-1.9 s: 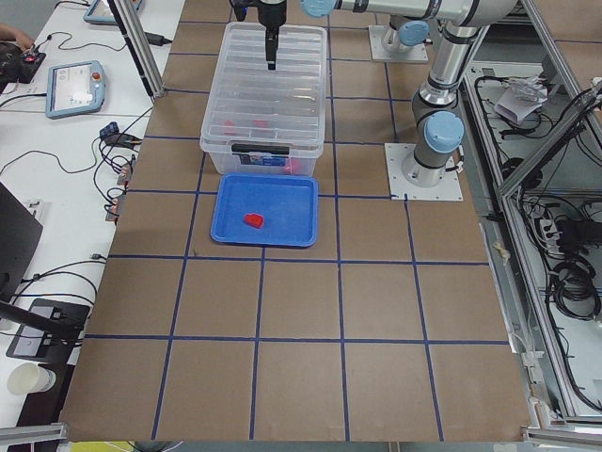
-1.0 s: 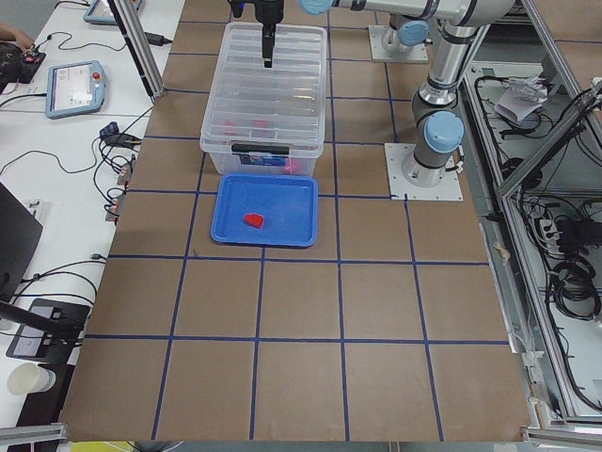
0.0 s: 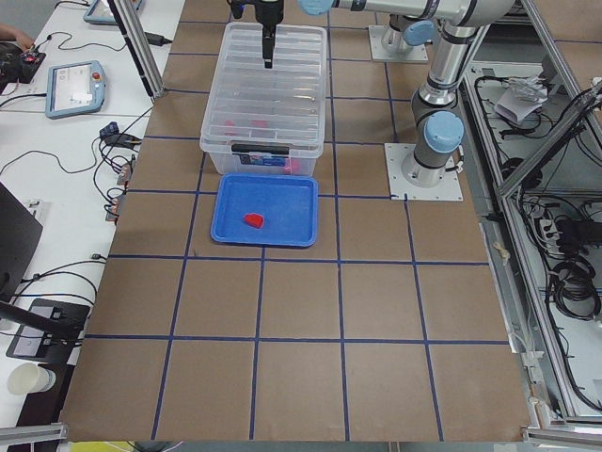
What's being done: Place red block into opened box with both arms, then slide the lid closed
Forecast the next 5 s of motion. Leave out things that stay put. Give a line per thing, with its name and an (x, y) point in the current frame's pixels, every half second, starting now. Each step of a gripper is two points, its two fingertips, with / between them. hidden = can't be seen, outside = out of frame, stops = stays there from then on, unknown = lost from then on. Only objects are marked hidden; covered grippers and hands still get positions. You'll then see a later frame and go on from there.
clear ribbed plastic lid: (269, 83) (269, 83) (269, 83) (269, 78) (270, 72) (270, 64) (271, 57) (272, 49) (272, 44) stops
robot's left gripper: (269, 68)/(271, 50) (270, 68)/(271, 50) (270, 72)/(272, 54) (270, 78)/(272, 59) (267, 89)/(271, 70) (265, 142)/(272, 120) (256, 188)/(267, 165) (254, 214)/(265, 190) (248, 229)/(259, 206) (250, 232)/(259, 209) (254, 226)/(258, 217)
robot's right gripper: (270, 10)/outside (268, 32)/(271, 19) (270, 31)/(272, 17) (271, 28)/(273, 12) (270, 22)/(273, 6) (268, 17)/(273, 2) (267, 11)/outside (267, 5)/outside (267, 1)/outside outside outside

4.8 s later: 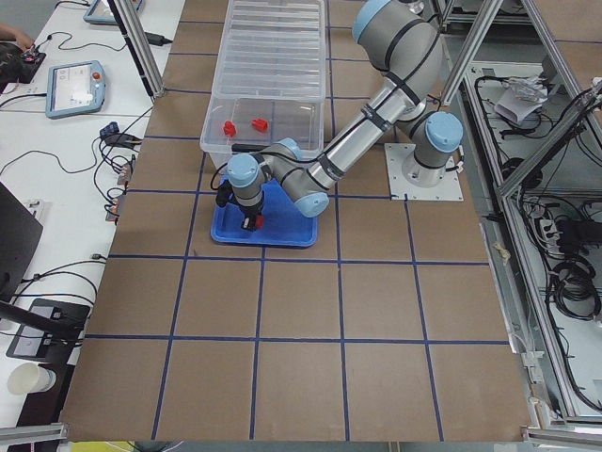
red block: (253, 220) (253, 186) (253, 152) (254, 126) (257, 128) (261, 129) (261, 139) hidden hidden hidden hidden
robot's left gripper: (253, 229)/(259, 215) (250, 216)/(253, 207) (247, 167)/(250, 158) (260, 129)/(261, 121) (265, 126)/(266, 119) (263, 136)/(264, 129) (264, 146)/(264, 138) (261, 149)/(262, 140) (251, 132)/(254, 113) (264, 83)/(267, 66) (274, 67)/(275, 50)

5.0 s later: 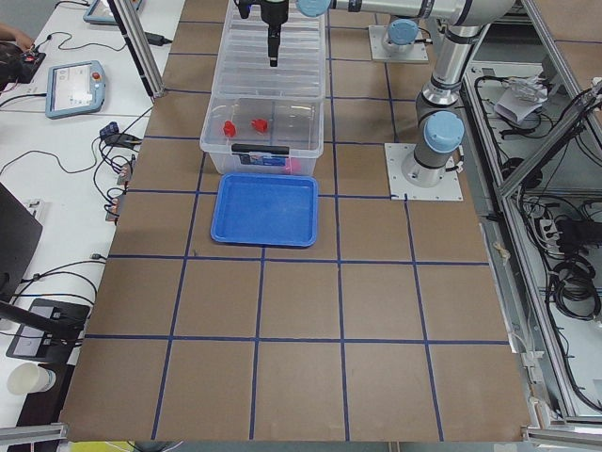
clear ribbed plastic lid: (272, 44) (272, 44) (272, 44) (272, 44) (271, 53) (271, 62) (270, 72) (269, 79) stops
robot's left gripper: (273, 67)/(275, 50) (277, 64)/(279, 46) (281, 63)/(283, 46) (282, 66)/(282, 49) (284, 62)/(284, 44) (286, 60)/(288, 41) stops
robot's right gripper: outside outside outside (284, 1)/outside (282, 4)/outside (280, 10)/outside (281, 19)/(282, 8) (281, 24)/(282, 13) (280, 22)/(281, 11) outside outside

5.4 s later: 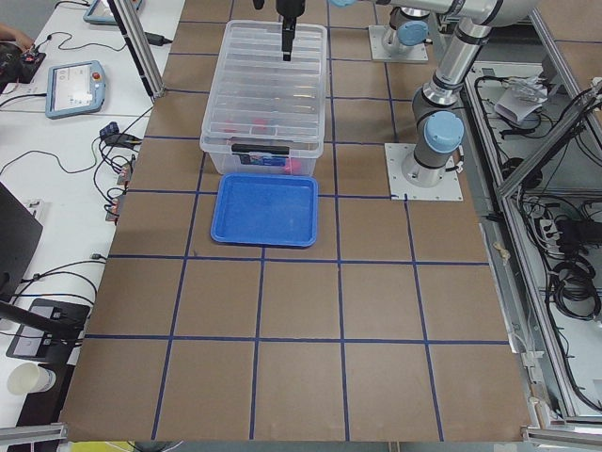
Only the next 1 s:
robot's left gripper: (287, 61)/(289, 42) (280, 70)/(281, 51) (278, 73)/(279, 54)

